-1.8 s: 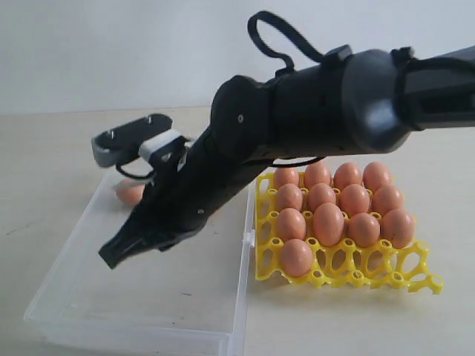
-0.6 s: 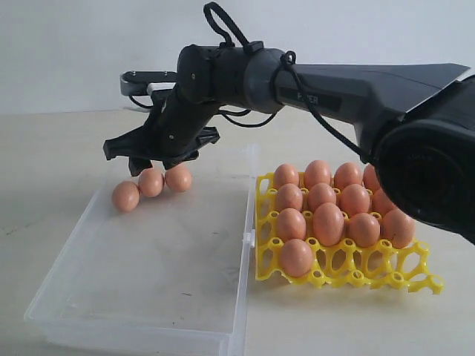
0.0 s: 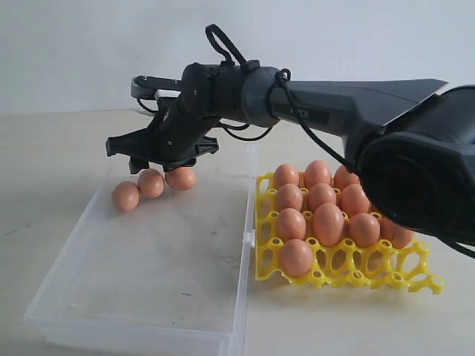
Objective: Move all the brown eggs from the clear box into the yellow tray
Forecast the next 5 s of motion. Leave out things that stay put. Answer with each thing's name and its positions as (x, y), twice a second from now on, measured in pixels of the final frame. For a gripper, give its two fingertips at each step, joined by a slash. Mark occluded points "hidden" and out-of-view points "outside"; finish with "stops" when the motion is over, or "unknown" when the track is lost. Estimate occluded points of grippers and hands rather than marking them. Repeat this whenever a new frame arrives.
brown egg: (151, 183) (151, 185) (147, 176) (142, 168) (108, 106) (297, 191) (321, 213) (335, 226) hidden (332, 248) hidden
brown egg: (180, 178) (193, 177) (193, 177) (194, 177) (191, 182) (189, 186) stops
robot's right gripper: (132, 168)/(165, 167) (136, 182)/(168, 182) (136, 179)/(164, 180) (122, 165)/(152, 161) (78, 106)/(114, 93) (266, 189)/(302, 178) (328, 220)/(366, 216) (319, 234)/(354, 229) (316, 227)/(351, 224) (307, 235)/(341, 232) (307, 238)/(341, 234)

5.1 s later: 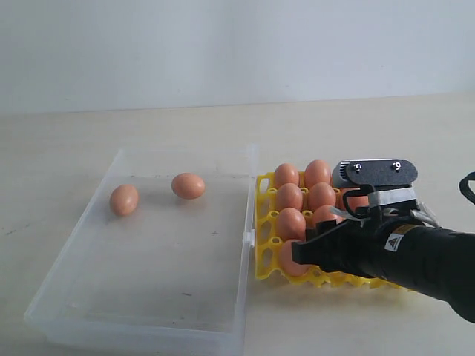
brown egg: (189, 186) (189, 186) (189, 186) (189, 186) (189, 186) (191, 184) (197, 187) (203, 189) (191, 198) (165, 224) (168, 253)
robot's right gripper: (306, 239)/(341, 235) (303, 227)/(343, 224) (235, 140)/(259, 133) (173, 156)/(200, 137) (165, 185)/(190, 165) (158, 192)/(182, 170) (169, 207)/(190, 184) (167, 167)/(191, 144) (174, 164)/(197, 140) (156, 185)/(185, 168) (131, 190)/(163, 175)

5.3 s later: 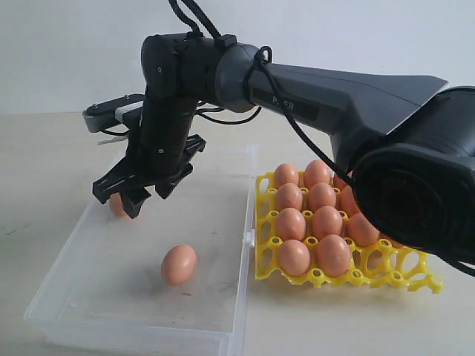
brown egg: (179, 264) (169, 270) (135, 291) (112, 310) (89, 300) (82, 294) (80, 291) (80, 291) (81, 290) (84, 284) (87, 279)
robot's right gripper: (129, 212)/(161, 194) (115, 214)/(149, 193) (125, 244)/(162, 226) (97, 267)/(138, 247) (66, 313)/(108, 283) (39, 284)/(90, 261) (52, 287)/(98, 274) (61, 281)/(105, 270) (61, 287)/(105, 278) (63, 285)/(106, 277) (63, 279)/(106, 271)

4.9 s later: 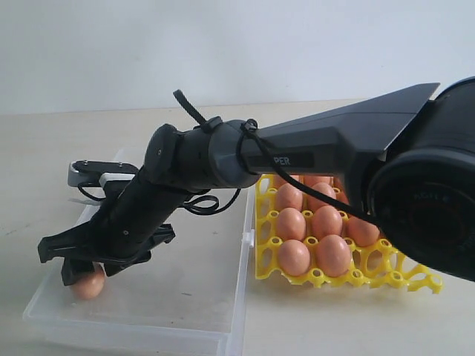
brown egg: (87, 280) hidden hidden (347, 199) (381, 226) (375, 252) (373, 257) stops
robot's right gripper: (63, 279)/(106, 271) (67, 269)/(104, 258) (120, 207)/(157, 192) (324, 201)/(362, 192) (354, 223)/(391, 219) (351, 248)/(387, 244) (352, 247)/(388, 243) (344, 234)/(384, 230) (261, 164)/(299, 159) (142, 165)/(179, 163) (103, 167)/(138, 173)

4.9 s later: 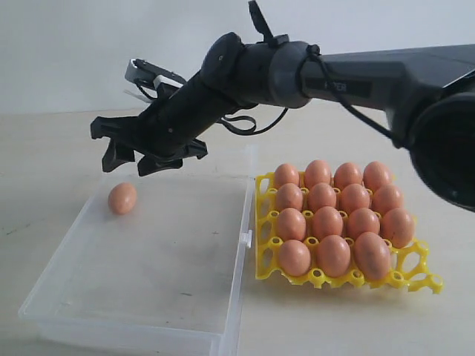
brown egg: (122, 199) (122, 199) (122, 199) (122, 199) (120, 200) (111, 209) (110, 222) (110, 227) (112, 221) stops
robot's right gripper: (105, 165)/(140, 170) (106, 178)/(139, 185) (111, 186)/(143, 193) (114, 186)/(147, 193) (109, 185)/(142, 192) (116, 187)/(117, 188) (79, 197)/(114, 194) (88, 244)/(109, 208) (91, 238)/(110, 201) (74, 220)/(99, 187) (84, 238)/(108, 204)

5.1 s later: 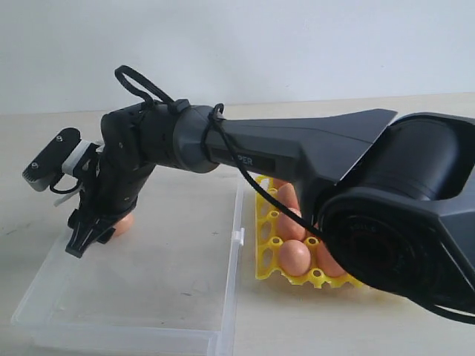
brown egg: (115, 222) (111, 234) (84, 168) (292, 192) (393, 213) (421, 231) hidden hidden hidden hidden (408, 266)
robot's right gripper: (87, 239)/(109, 206) (95, 248)/(112, 222) (59, 177)/(85, 152) (263, 133)/(300, 126) (378, 220)/(417, 218) (394, 228)/(433, 229) (382, 234)/(420, 234) (386, 239)/(424, 239) (387, 244)/(424, 243) (387, 247)/(424, 246) (381, 244)/(430, 243)

